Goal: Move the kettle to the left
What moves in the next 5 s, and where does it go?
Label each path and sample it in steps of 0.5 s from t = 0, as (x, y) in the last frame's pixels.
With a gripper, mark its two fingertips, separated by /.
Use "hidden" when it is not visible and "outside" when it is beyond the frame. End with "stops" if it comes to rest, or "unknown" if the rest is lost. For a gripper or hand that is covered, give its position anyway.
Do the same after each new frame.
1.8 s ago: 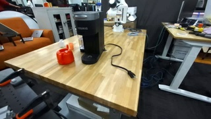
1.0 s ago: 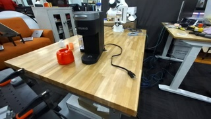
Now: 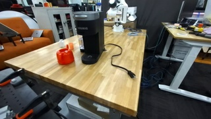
gripper: outside outside outside (47, 3)/(33, 5) (47, 3)/(33, 6) (46, 5)/(30, 7) (46, 10)/(29, 11) (44, 10)/(26, 11) (45, 15)/(25, 16) (45, 16)/(26, 17) (43, 21)/(23, 21)

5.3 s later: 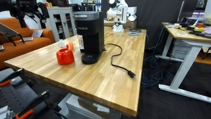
gripper: (44, 28)/(25, 28) (47, 31)/(29, 30) (46, 32)/(29, 31) (48, 39)/(31, 38) (49, 40)/(32, 39) (49, 40)/(32, 39) (52, 45)/(37, 45) (57, 54)/(44, 55) (59, 56)/(45, 56) (61, 54)/(48, 55) (64, 52)/(51, 53)

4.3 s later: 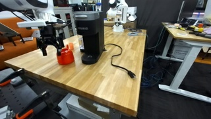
red kettle: (65, 56) (65, 56) (65, 56) (65, 56) (65, 56) (65, 56) (66, 56) (67, 56) (65, 55) (60, 52) (54, 50)
gripper: (59, 56)/(46, 56) (64, 52)/(51, 53) (64, 54)/(51, 54) (64, 55)/(52, 55) (66, 55)/(54, 55) (67, 56)/(54, 57) (65, 60)/(57, 60) (62, 60)/(60, 60) (60, 60)/(58, 60) (55, 59)/(52, 60) (50, 53)/(48, 54)

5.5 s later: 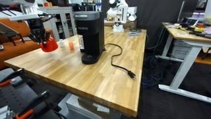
red kettle: (49, 45) (47, 45) (44, 46) (41, 47) (39, 48) (38, 48) (38, 47) (40, 48) stops
gripper: (45, 48)/(43, 48) (43, 48)/(41, 48) (40, 48)/(38, 49) (40, 49)/(37, 49) (36, 50)/(33, 50) (35, 50)/(33, 50) (35, 49)/(33, 50) (37, 49)/(31, 50) (40, 49)/(28, 50) (42, 46)/(28, 47) (36, 36)/(21, 38)

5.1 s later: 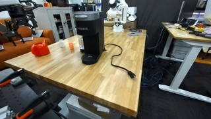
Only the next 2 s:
gripper: (35, 35)/(19, 37) (29, 32)/(14, 34) (23, 39)/(13, 39) (25, 37)/(21, 35) (26, 37)/(24, 34)

